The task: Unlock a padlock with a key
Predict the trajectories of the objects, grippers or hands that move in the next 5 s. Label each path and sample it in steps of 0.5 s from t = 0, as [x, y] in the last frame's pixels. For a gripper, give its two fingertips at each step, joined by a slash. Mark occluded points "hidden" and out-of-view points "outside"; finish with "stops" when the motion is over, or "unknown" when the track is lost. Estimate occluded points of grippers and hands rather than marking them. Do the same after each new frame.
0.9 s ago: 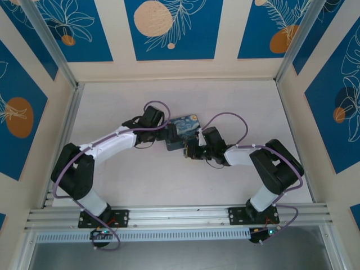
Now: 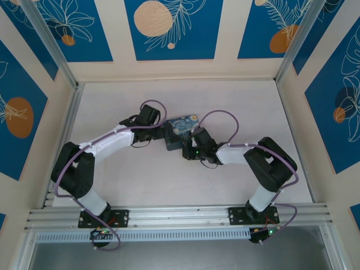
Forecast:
Starry Night tin box: [182, 132] [183, 133] [184, 133] [185, 132] [185, 131] [186, 128] [188, 126] [192, 127] [197, 131] [199, 134] [200, 134]
small blue padlock with key: hidden hidden hidden hidden [193, 146] [199, 138] [203, 137] [206, 138] [210, 145] [214, 148] [216, 148]
robot's left gripper: [148, 132]/[167, 130] [146, 135]/[164, 133] [148, 137]/[166, 134] [154, 139]/[172, 136] [158, 139]/[174, 135] [161, 139]/[177, 135] [162, 139]/[178, 135] [163, 139]/[179, 135] [155, 146]/[172, 145] [157, 142]/[174, 141] [159, 137]/[176, 136]
robot's right gripper: [187, 150]/[191, 150] [189, 151]/[191, 151] [190, 151]/[192, 151] [190, 149]/[192, 150] [195, 143]/[196, 144] [201, 138]/[202, 139] [203, 137]/[204, 137] [206, 134]/[207, 135] [212, 145]/[213, 145] [214, 144]/[219, 148] [219, 135]/[225, 141]

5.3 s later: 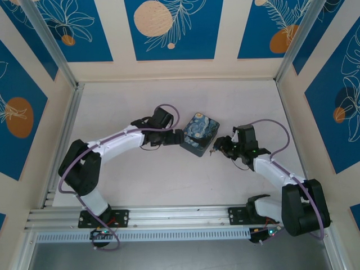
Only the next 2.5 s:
Starry Night tin box: [200, 134] [187, 124] [179, 121] stops
robot's left gripper: [161, 138]/[179, 138] [155, 134]/[175, 133] [127, 124]/[148, 121] [94, 127]/[116, 123] [97, 132]/[117, 131] [103, 130]/[122, 130]
robot's right gripper: [218, 143]/[222, 146] [195, 131]/[197, 132] [207, 115]/[221, 124] [246, 118]/[265, 128] [241, 128]/[260, 133] [232, 125]/[251, 127]

